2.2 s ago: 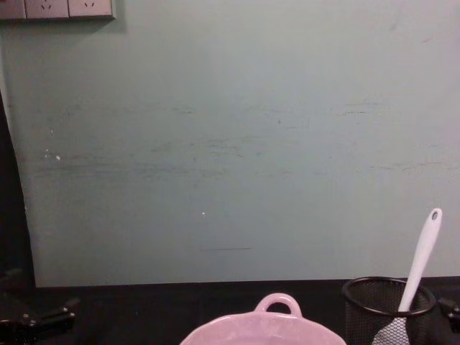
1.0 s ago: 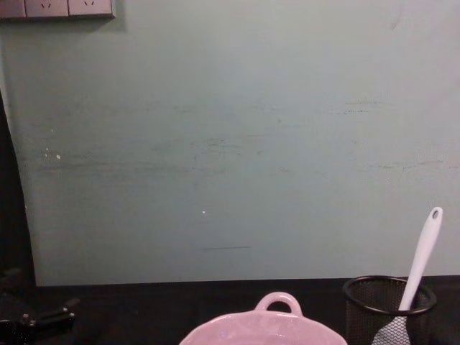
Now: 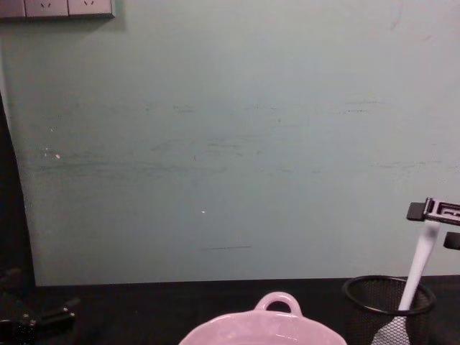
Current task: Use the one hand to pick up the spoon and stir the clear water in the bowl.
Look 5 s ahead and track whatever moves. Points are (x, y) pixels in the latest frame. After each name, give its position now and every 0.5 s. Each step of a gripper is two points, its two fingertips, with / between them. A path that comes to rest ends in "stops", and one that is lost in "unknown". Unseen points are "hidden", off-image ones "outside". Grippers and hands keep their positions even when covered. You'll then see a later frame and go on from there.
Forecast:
white spatula spoon: (406, 300) (406, 300) (406, 300) (407, 300) (410, 296) (411, 241) (377, 163) (320, 197) (279, 266) (261, 291) (250, 290)
robot's right gripper: (413, 211)/(449, 236) (402, 213)/(438, 235) (406, 215)/(434, 233) (416, 221)/(428, 228) (422, 223)/(427, 226) (424, 165)/(429, 166) (397, 75)/(402, 75) (270, 104)/(274, 103) (263, 170)/(268, 167) (254, 198)/(258, 194) (224, 206)/(230, 203)

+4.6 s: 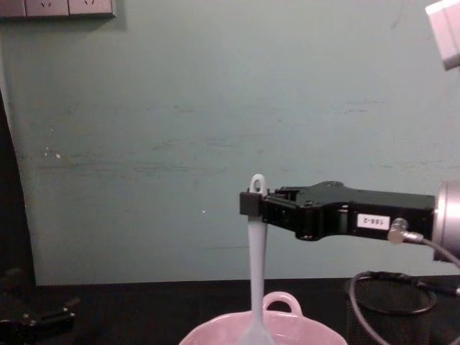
white spatula spoon: (257, 296) (249, 289) (281, 282) (260, 303) (261, 299) (271, 288) (273, 289) (243, 295) (241, 288) (277, 280) (255, 295)
robot's right gripper: (246, 201)/(251, 198) (227, 203)/(232, 200) (266, 195)/(271, 191) (253, 205)/(259, 202) (214, 212)/(220, 210) (245, 193)/(251, 190) (261, 196)/(267, 193) (224, 209)/(231, 206) (226, 200)/(233, 197) (268, 190)/(274, 187) (243, 204)/(249, 202)

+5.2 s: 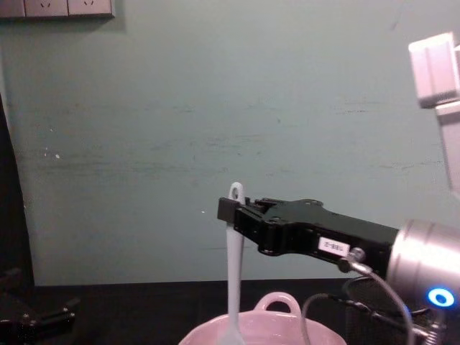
white spatula spoon: (234, 303) (258, 285) (290, 282) (254, 314) (235, 299) (274, 280) (271, 300) (236, 290) (269, 281) (268, 308) (261, 296)
robot's right gripper: (225, 206)/(231, 204) (237, 197)/(243, 194) (275, 196)/(281, 193) (235, 216)/(241, 213) (222, 209)/(228, 206) (269, 188)/(276, 185) (262, 210)/(268, 207) (219, 198)/(225, 196) (264, 190)/(270, 187) (268, 209)/(274, 206) (222, 207)/(229, 204)

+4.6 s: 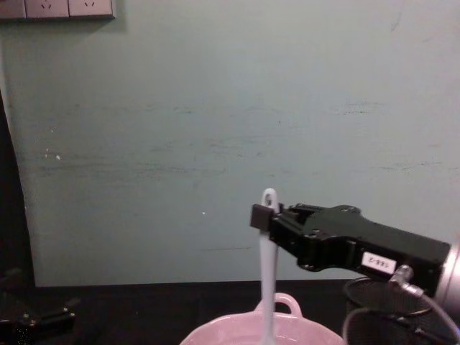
white spatula spoon: (268, 313) (259, 292) (255, 284) (261, 296) (244, 286) (288, 218) (346, 193) (388, 217) (398, 250) (397, 270) (399, 284)
robot's right gripper: (257, 213)/(263, 210) (223, 203)/(229, 200) (254, 192)/(260, 189) (259, 201)/(266, 197) (223, 200)/(230, 197) (286, 119)/(293, 119) (391, 71)/(396, 74) (428, 118)/(433, 121) (413, 159)/(418, 162) (410, 183)/(415, 185) (409, 198)/(414, 201)

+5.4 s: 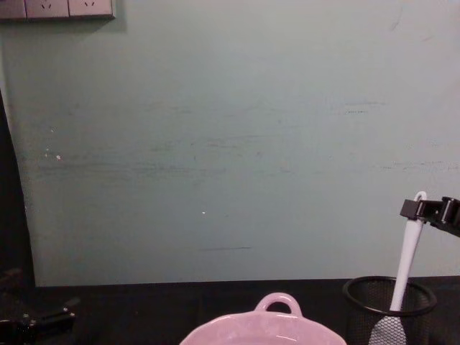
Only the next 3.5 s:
white spatula spoon: (399, 291) (400, 293) (399, 296) (400, 298) stops
robot's right gripper: (407, 207)/(413, 210) (407, 210)/(412, 213) (399, 206)/(415, 214) (389, 202)/(424, 218) (394, 212)/(437, 218) (425, 228)/outside outside outside

